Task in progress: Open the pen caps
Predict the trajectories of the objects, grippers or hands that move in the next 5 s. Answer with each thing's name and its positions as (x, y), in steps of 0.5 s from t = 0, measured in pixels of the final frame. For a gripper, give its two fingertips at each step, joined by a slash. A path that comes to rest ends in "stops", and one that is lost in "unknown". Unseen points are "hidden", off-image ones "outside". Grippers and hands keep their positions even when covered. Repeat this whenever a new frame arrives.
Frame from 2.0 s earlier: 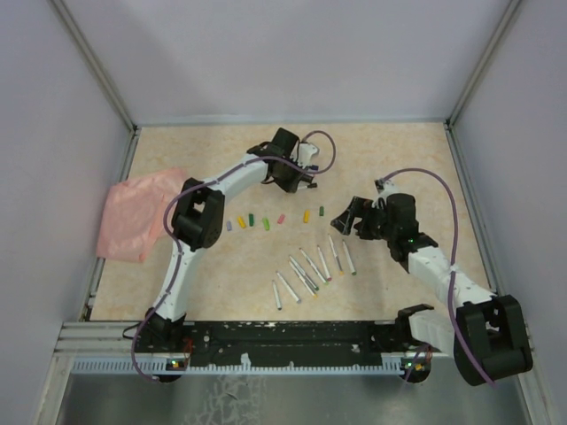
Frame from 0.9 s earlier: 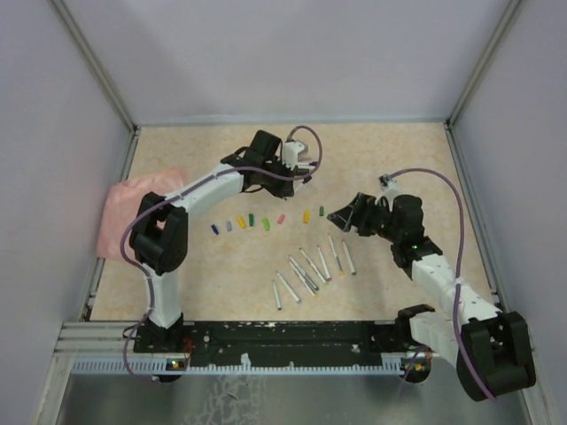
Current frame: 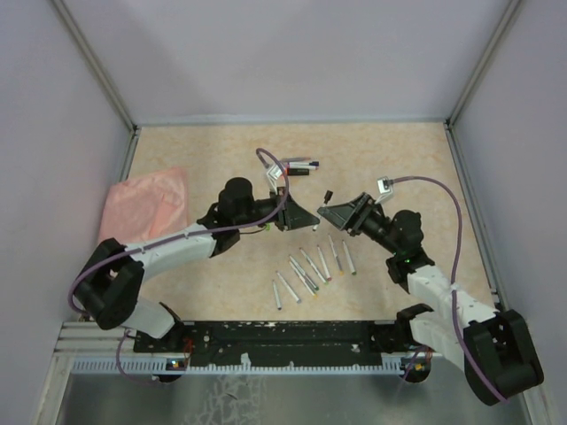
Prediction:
white marker with black tip: (322, 212) (325, 212) (325, 213) (321, 219) (320, 222) (320, 222) (320, 221) (320, 213) (316, 226) (330, 227) (343, 239)
robot's left gripper: (318, 220)/(318, 220) (323, 220)/(323, 220) (318, 221)/(324, 222) (291, 189)/(306, 201) (308, 192)/(319, 199) (321, 203)/(330, 207) (324, 204)/(327, 205) (326, 190)/(326, 190) (302, 111)/(302, 111) (283, 149)/(283, 149) (277, 193)/(277, 193)
robot's right gripper: (320, 208)/(327, 211) (320, 209)/(322, 210) (319, 209)/(319, 209) (314, 217)/(315, 217) (312, 223)/(312, 222) (311, 222)/(312, 222) (311, 223)/(311, 222) (312, 212)/(312, 212) (308, 223)/(308, 223) (324, 224)/(324, 224) (349, 240)/(350, 240)

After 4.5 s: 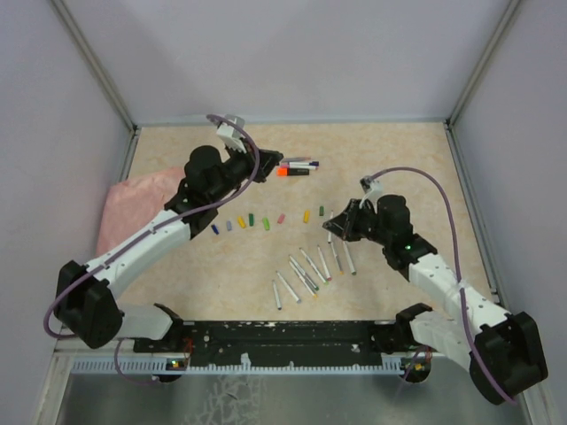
white marker with black tip: (330, 228) (344, 240) (358, 252) stops
black pen cap: hidden hidden (275, 202) (276, 203) (279, 207) (283, 212) hidden hidden (338, 218) stops
robot's left gripper: (281, 154)/(281, 154) (277, 193)/(277, 193) (278, 195)/(278, 195) (278, 195)/(278, 195) (281, 200)/(281, 200) (294, 211)/(294, 211) (326, 213)/(326, 213) (339, 213)/(339, 213) (336, 211)/(341, 213) (324, 193)/(340, 201) (283, 151)/(300, 157)
robot's right gripper: (326, 224)/(327, 224) (351, 243)/(352, 243) (359, 252)/(360, 252) (355, 253)/(361, 253) (354, 245)/(360, 245) (349, 235)/(356, 235) (357, 228)/(365, 231) (365, 227)/(373, 231) (366, 226)/(374, 230) (361, 226)/(369, 230) (347, 217)/(356, 220)

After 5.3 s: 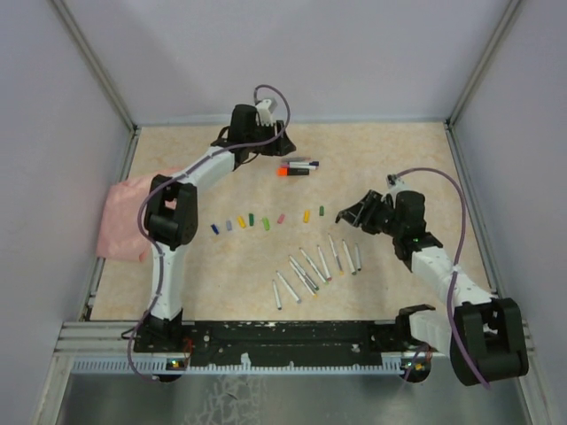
grey-purple pen: (295, 159) (295, 159) (295, 160) (294, 165) (291, 171) (290, 172) (290, 172) (290, 172) (290, 172) (286, 172) (268, 182)
translucent pink pen cap: (307, 158) (307, 158) (306, 158) (303, 160) (299, 164) (298, 164) (298, 164) (298, 164) (298, 164) (293, 164) hidden
robot's left gripper: (282, 147)/(294, 148) (282, 153)/(292, 151) (287, 157)/(295, 155) (286, 170)/(293, 168) (281, 177)/(292, 175) (277, 178)/(292, 182) (284, 156)/(291, 158) (285, 165)/(291, 167) (286, 168)/(292, 170) (286, 169)/(289, 170) (264, 182)/(266, 183)
robot's right gripper: (340, 213)/(349, 217) (335, 202)/(344, 205) (334, 199)/(342, 202) (335, 199)/(343, 201) (335, 203)/(343, 206) stops

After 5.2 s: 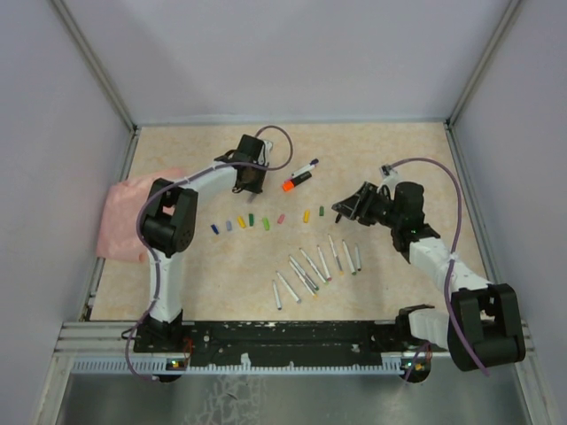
grey-purple pen: (255, 190) (257, 190) (277, 196) (298, 201) (302, 200) (305, 199) (307, 200) (310, 202) (311, 206) (310, 211) (310, 211)
robot's left gripper: (254, 189)/(259, 191) (254, 186)/(254, 186) (270, 170)/(270, 170) (298, 201)/(298, 201) (304, 200)/(304, 200) (307, 202)/(307, 202) (307, 202)/(309, 202) (283, 174)/(294, 176) (295, 177)/(303, 178) (309, 187)/(314, 188) (313, 189)/(313, 189)
robot's right gripper: (334, 206)/(341, 208) (334, 202)/(341, 204) (326, 202)/(334, 198) (301, 217)/(311, 212) (293, 226)/(302, 223) (293, 218)/(301, 216) (296, 217)/(297, 216) (306, 217)/(306, 217) (303, 224)/(303, 224) stops

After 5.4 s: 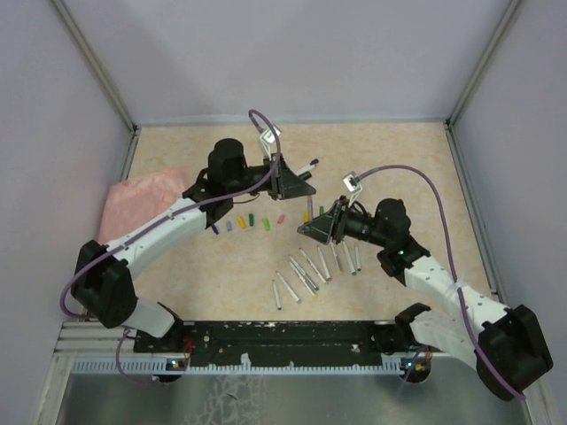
grey-purple pen: (310, 212) (309, 215) (310, 206) (309, 208) (311, 223) (339, 228) (359, 242) (367, 253) stops
translucent pink pen cap: (310, 195) (309, 199) (310, 188) (298, 153) (280, 120) (269, 150) (265, 178) (264, 194) (265, 196) (282, 204) hidden
robot's left gripper: (315, 191)/(315, 191) (314, 194)/(314, 194) (311, 182)/(311, 182) (314, 165)/(314, 165) (274, 92)/(274, 92) (268, 141)/(268, 141) (264, 176)/(264, 176) (265, 185)/(265, 185) (266, 185)/(266, 185) (282, 198)/(282, 198) (327, 211)/(327, 211)
robot's right gripper: (299, 227)/(303, 224) (302, 222)/(302, 221) (302, 214)/(302, 214) (306, 199)/(306, 199) (301, 228)/(301, 228) (334, 232)/(335, 232) (364, 248)/(365, 248) (367, 257)/(369, 258) (364, 255)/(370, 257) (363, 246)/(372, 249) (361, 232)/(380, 238)

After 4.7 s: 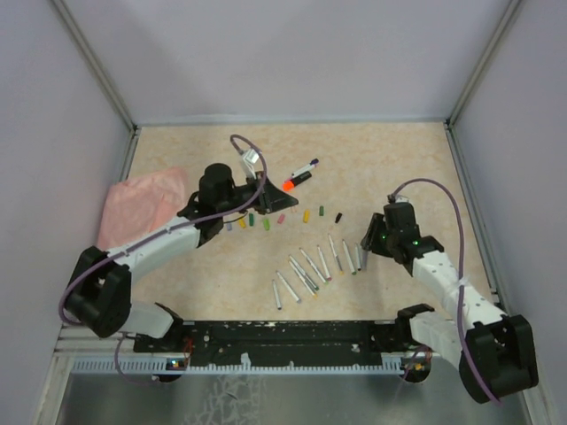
translucent pink pen cap: (293, 209) hidden hidden hidden hidden hidden (353, 220) hidden hidden hidden hidden
robot's left gripper: (297, 201)/(297, 201) (337, 213)/(337, 213) (355, 211)/(355, 211) (360, 214)/(360, 214) (353, 215)/(358, 217) (353, 210)/(362, 214) (341, 189)/(353, 195) (297, 182)/(319, 196) (271, 175)/(291, 185) (278, 180)/(294, 192) (283, 185)/(293, 192)
robot's right gripper: (363, 243)/(373, 246) (367, 224)/(388, 233) (377, 223)/(400, 238) (381, 227)/(403, 244) (382, 227)/(403, 244) (381, 227)/(403, 244) (376, 227)/(398, 243) (356, 221)/(377, 229) (343, 215)/(363, 220) (340, 209)/(359, 213) (339, 210)/(358, 215)

